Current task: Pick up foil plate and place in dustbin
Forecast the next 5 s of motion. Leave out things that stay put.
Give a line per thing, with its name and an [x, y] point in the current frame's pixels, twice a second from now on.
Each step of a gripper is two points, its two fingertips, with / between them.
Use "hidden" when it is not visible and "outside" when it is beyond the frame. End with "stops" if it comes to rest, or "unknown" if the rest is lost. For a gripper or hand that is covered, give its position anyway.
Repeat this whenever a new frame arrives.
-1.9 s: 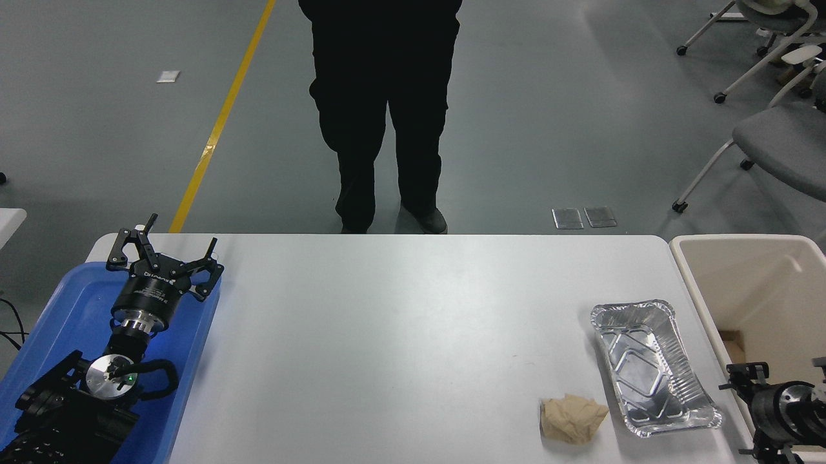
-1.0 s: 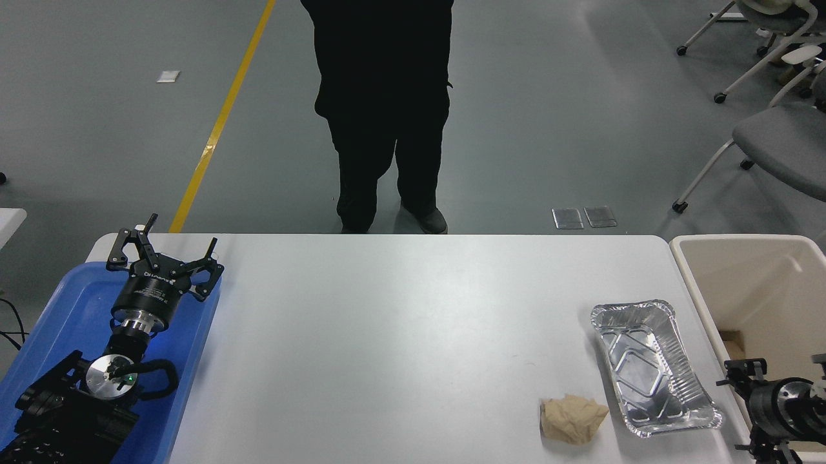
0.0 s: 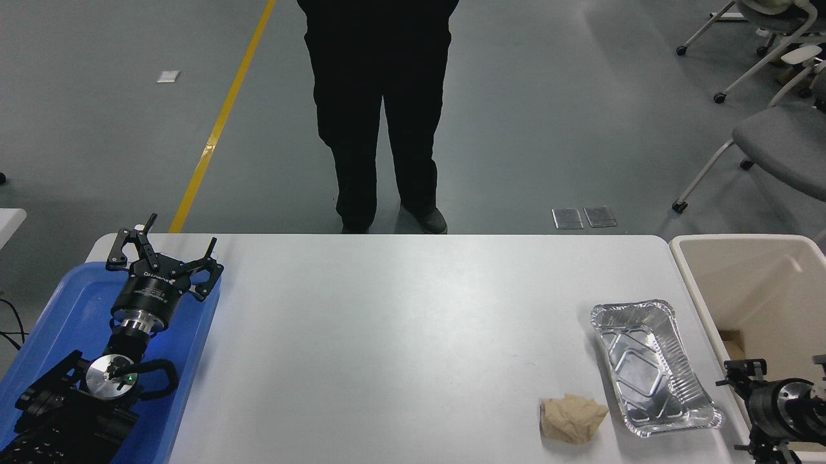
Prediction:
robot's right gripper: [724, 389]/[740, 447] [765, 388]/[796, 450] [741, 327]/[801, 373] [680, 259]/[752, 284] [633, 237]/[709, 243] [647, 286]/[712, 281] [658, 337]/[715, 329] [671, 360]/[726, 356] [663, 367]/[712, 366] [686, 376]/[686, 376] [690, 380]/[690, 380]

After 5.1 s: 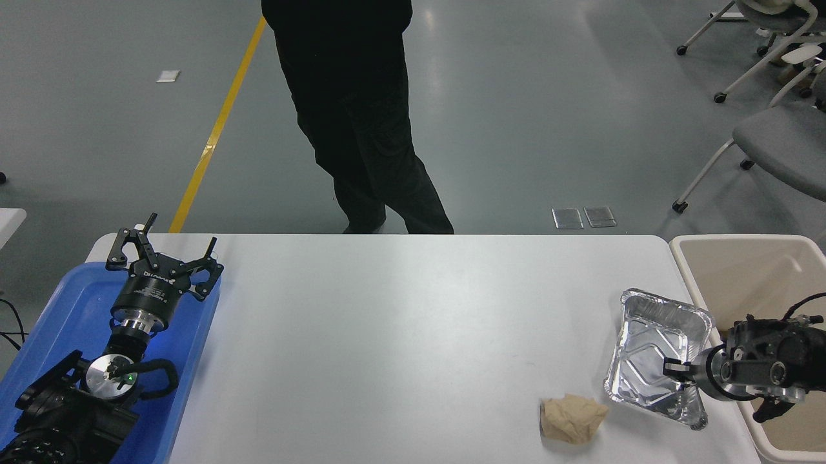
foil tray: [659, 357] [663, 328] [665, 259] [681, 184] [738, 195] [812, 239] [822, 300] [808, 341] [774, 375] [752, 402] [752, 402]
robot's right gripper: [690, 380]/[690, 380] [690, 352]/[690, 352] [692, 282]/[692, 282] [704, 223]/[704, 223] [779, 224]/[779, 224] outside outside outside outside outside [762, 273]/[800, 300]

